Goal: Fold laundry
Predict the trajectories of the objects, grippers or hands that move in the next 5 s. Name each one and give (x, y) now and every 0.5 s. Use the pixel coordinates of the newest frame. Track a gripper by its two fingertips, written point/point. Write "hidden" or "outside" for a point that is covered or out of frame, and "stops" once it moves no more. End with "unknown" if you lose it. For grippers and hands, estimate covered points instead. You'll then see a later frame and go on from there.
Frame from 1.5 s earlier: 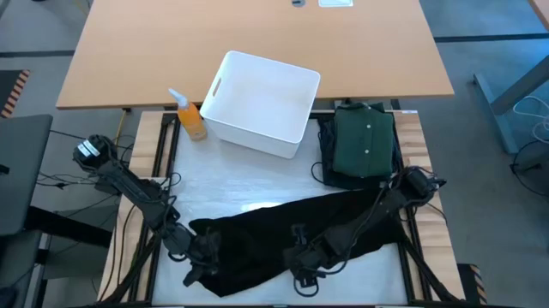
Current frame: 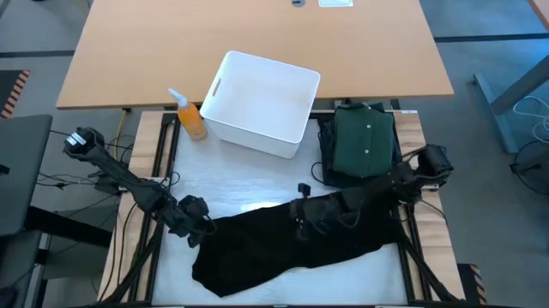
black trousers: (290, 238) (287, 234) (285, 229) (284, 227) (287, 229) (289, 230) (269, 237) stops
left gripper: (208, 224)/(206, 222) (206, 215)/(204, 212) (203, 206)/(201, 203) (203, 205)/(201, 203) (207, 219)/(205, 216) (210, 232)/(208, 229) (198, 240)/(196, 238) (195, 240)/(191, 237) (193, 259)/(184, 255) (197, 272)/(187, 265) (198, 278)/(188, 270)
right gripper: (291, 211)/(291, 208) (290, 208)/(290, 205) (289, 205)/(290, 201) (290, 202)/(291, 199) (294, 200)/(295, 197) (297, 197)/(299, 195) (316, 204)/(317, 200) (320, 212)/(323, 204) stops

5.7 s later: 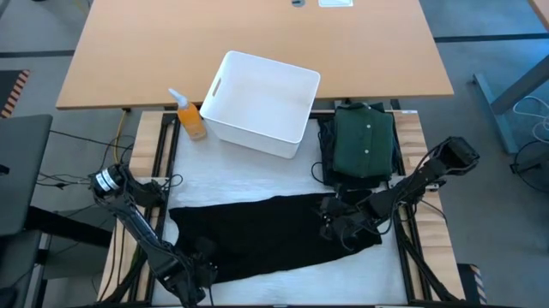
black trousers: (268, 237) (268, 237) (268, 237) (268, 237) (268, 237) (268, 237) (268, 237) (268, 236) (269, 235) (278, 228) (275, 231)
left gripper: (198, 277)/(192, 273) (211, 267)/(205, 262) (228, 253)/(223, 242) (226, 253)/(222, 240) (212, 262)/(209, 250) (198, 270)/(194, 259) (186, 273)/(181, 264) (182, 270)/(179, 266) (180, 265)/(178, 263) (176, 261)/(174, 258) (176, 267)/(174, 264)
right gripper: (316, 213)/(323, 204) (314, 214)/(321, 204) (309, 216)/(315, 205) (308, 224)/(312, 214) (309, 238)/(312, 226) (308, 244)/(310, 233) (305, 241)/(307, 233) (310, 237)/(310, 234) (320, 234)/(321, 230) (327, 228)/(328, 225) (337, 231)/(338, 228)

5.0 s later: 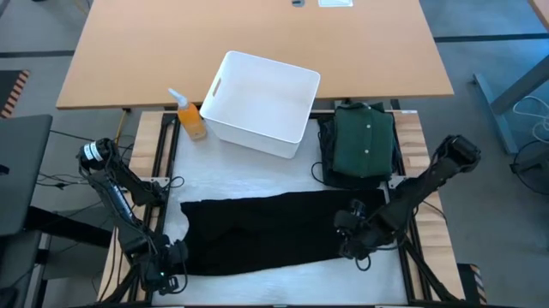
left gripper: (176, 267)/(174, 264) (200, 262)/(198, 257) (225, 258)/(222, 250) (225, 251)/(222, 244) (219, 244)/(217, 238) (218, 231)/(217, 226) (222, 218)/(221, 214) (223, 216)/(221, 211) (222, 215)/(221, 212) (222, 215)/(221, 212) (214, 221)/(213, 219)
right gripper: (337, 231)/(338, 228) (334, 230)/(335, 226) (332, 229)/(333, 225) (332, 229)/(333, 226) (332, 230)/(333, 227) (334, 230)/(335, 226) (343, 218)/(347, 212) (350, 204)/(356, 197) (351, 199)/(357, 194) (352, 199)/(356, 196) (356, 200)/(358, 198)

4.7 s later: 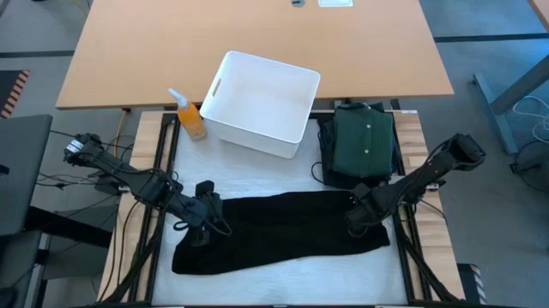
left gripper: (221, 215)/(220, 212) (209, 226)/(208, 223) (211, 204)/(209, 202) (223, 199)/(218, 193) (231, 196)/(223, 187) (222, 201)/(212, 191) (216, 211)/(205, 202) (211, 217)/(202, 210) (210, 215)/(205, 211) (216, 201)/(214, 199) (228, 178)/(225, 176)
right gripper: (353, 199)/(355, 197) (358, 201)/(360, 198) (355, 198)/(358, 196) (344, 198)/(347, 195) (336, 199)/(339, 195) (339, 203)/(344, 197) (336, 218)/(340, 211) (335, 228)/(337, 219) stops

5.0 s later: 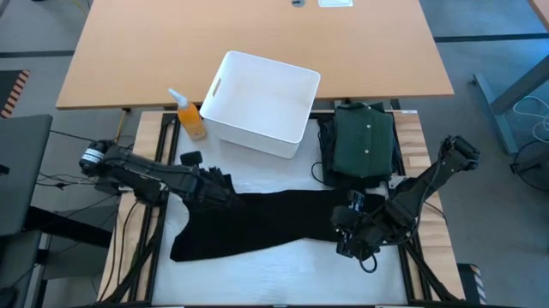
black trousers: (271, 219) (271, 220) (271, 221) (271, 221) (273, 222) (276, 224) (278, 226) (277, 225) (271, 227) (256, 229) (247, 230)
left gripper: (228, 178)/(225, 176) (222, 209)/(217, 204) (218, 234)/(210, 226) (216, 232)/(208, 225) (233, 232)/(226, 225) (254, 232)/(249, 226) (276, 233)/(272, 227) (301, 232)/(298, 225) (268, 212)/(265, 207) (212, 187)/(210, 185) (201, 179)/(200, 176)
right gripper: (335, 229)/(338, 221) (338, 234)/(340, 224) (342, 237)/(344, 225) (351, 237)/(355, 222) (357, 234)/(361, 222) (362, 231)/(365, 223) (368, 227)/(370, 223) (356, 212)/(357, 208) (319, 210)/(320, 206) (266, 219)/(268, 215) (232, 219)/(234, 213)

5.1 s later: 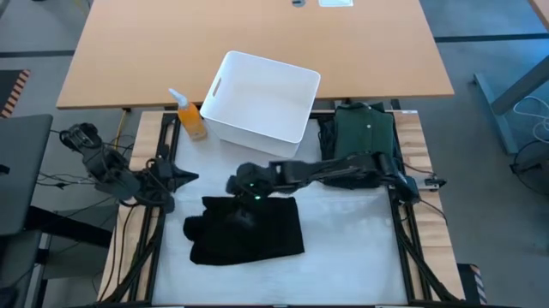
left gripper: (199, 177)/(198, 175) (218, 223)/(217, 218) (227, 234)/(223, 224) (230, 232)/(226, 222) (229, 229)/(226, 223) (222, 232)/(220, 230) (213, 245)/(210, 243) (204, 249)/(201, 246) (210, 229)/(206, 223) (216, 210)/(211, 200) (220, 199)/(214, 190)
right gripper: (225, 219)/(227, 212) (276, 238)/(277, 231) (291, 244)/(292, 238) (295, 245)/(295, 240) (295, 245)/(296, 241) (297, 246)/(298, 242) (297, 245)/(298, 242) (296, 243)/(297, 240) (296, 243)/(297, 240) (296, 243)/(297, 240) (294, 240)/(294, 231)

